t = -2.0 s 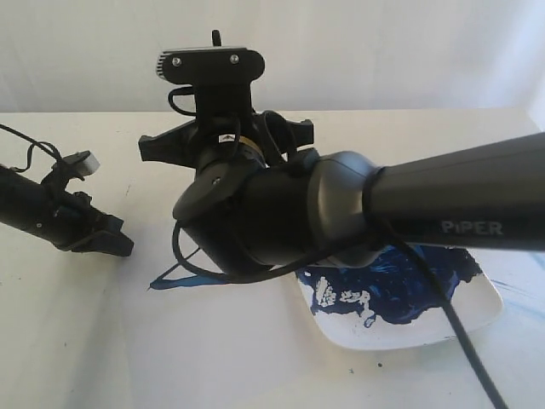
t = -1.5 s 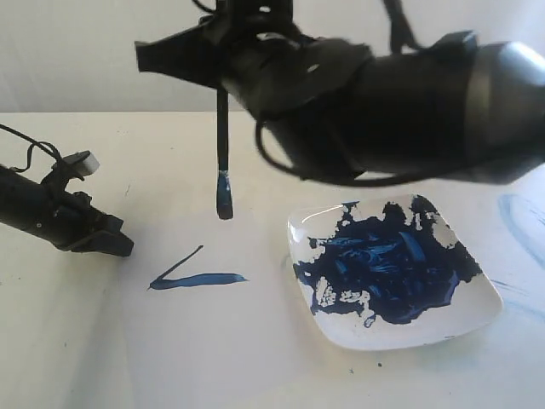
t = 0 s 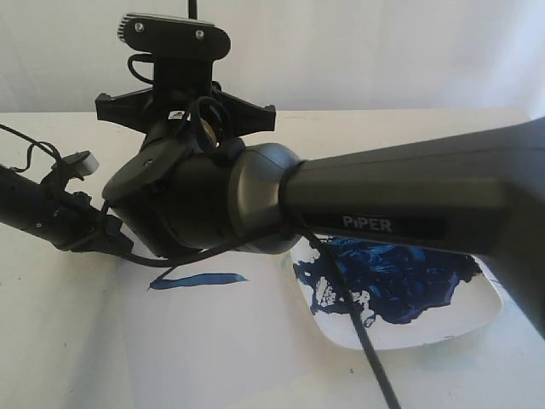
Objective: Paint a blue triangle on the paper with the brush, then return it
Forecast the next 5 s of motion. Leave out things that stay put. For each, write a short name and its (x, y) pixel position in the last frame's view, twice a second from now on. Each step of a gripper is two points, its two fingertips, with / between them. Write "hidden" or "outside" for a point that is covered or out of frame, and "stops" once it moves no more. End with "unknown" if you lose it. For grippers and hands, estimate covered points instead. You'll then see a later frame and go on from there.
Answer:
black paintbrush: (194, 115) (194, 127) (196, 134) (196, 135) (198, 135) (200, 135) (201, 136) (202, 137) (203, 140) (206, 143) (212, 146)
robot's right gripper: (192, 83)/(202, 83) (194, 91)/(203, 91) (195, 97)/(205, 97) (195, 99)/(205, 99) (200, 91)/(209, 91) (198, 96)/(208, 97) (198, 96)/(207, 97) (200, 99)/(209, 100) (203, 104)/(212, 105) (207, 104)/(217, 105) (214, 110)/(223, 111)

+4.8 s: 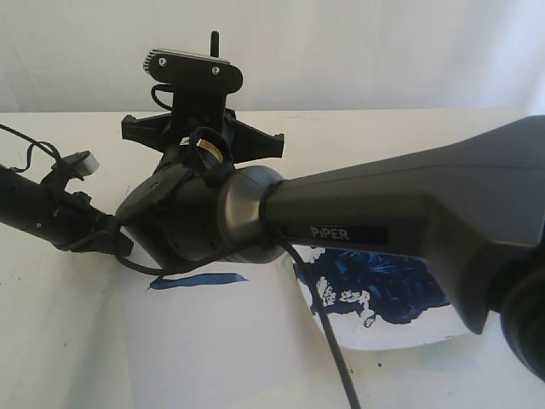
black paintbrush: (209, 144) (218, 148) (232, 153) (244, 158) (250, 164) (245, 156) (239, 124) (202, 96) (182, 106) (150, 135) (100, 159)
robot's right gripper: (211, 108)/(220, 109) (222, 115)/(231, 116) (237, 119)/(246, 120) (249, 125)/(258, 126) (255, 128)/(264, 129) (250, 121)/(259, 122) (247, 83)/(257, 84) (187, 27)/(198, 26) (160, 35)/(167, 33) (117, 105)/(122, 101) (60, 136)/(65, 131)

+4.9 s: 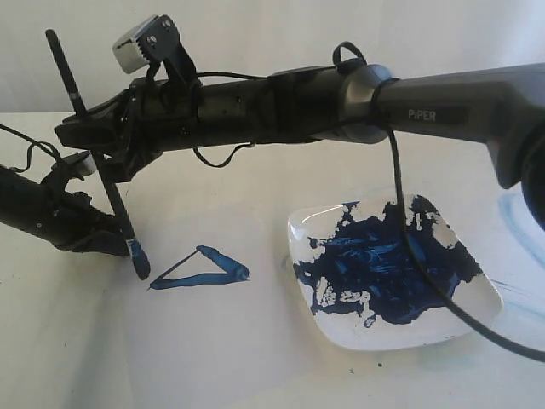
black paintbrush: (98, 158) (109, 167) (113, 168) (119, 165) (131, 161) (154, 149) (161, 145) (158, 128) (182, 96) (254, 79) (325, 68)
robot's right gripper: (60, 135)/(65, 129) (71, 145)/(76, 139) (76, 145)/(81, 139) (83, 142)/(89, 137) (91, 140)/(97, 135) (124, 126)/(129, 121) (130, 123)/(135, 119) (127, 112)/(133, 108) (124, 58)/(131, 54) (220, 8)/(227, 6) outside

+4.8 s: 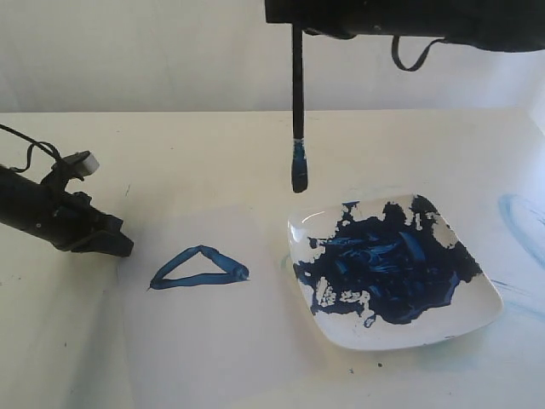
black paintbrush: (298, 68) (365, 68) (433, 68) (450, 90) (448, 139) (460, 181) (470, 211) (466, 225) (464, 228) (459, 228) (456, 229)
robot's left gripper: (132, 219)/(134, 219) (115, 158)/(117, 159) (18, 48)/(21, 48) outside outside outside stops
robot's right gripper: (279, 2)/(287, 1) outside outside (478, 29)/(482, 37) (451, 109)/(455, 116) (479, 164)/(483, 171) (505, 183)/(509, 191) (487, 210)/(491, 217) (489, 216)/(492, 224) (481, 209)/(484, 216) (474, 212)/(480, 224)

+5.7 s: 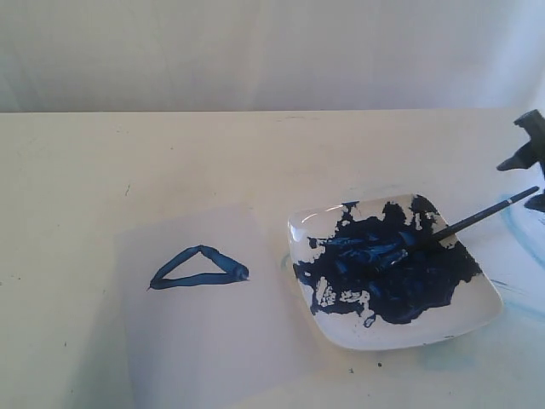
robot's right gripper: (496, 170)/(520, 205) outside outside outside outside outside outside outside outside stops

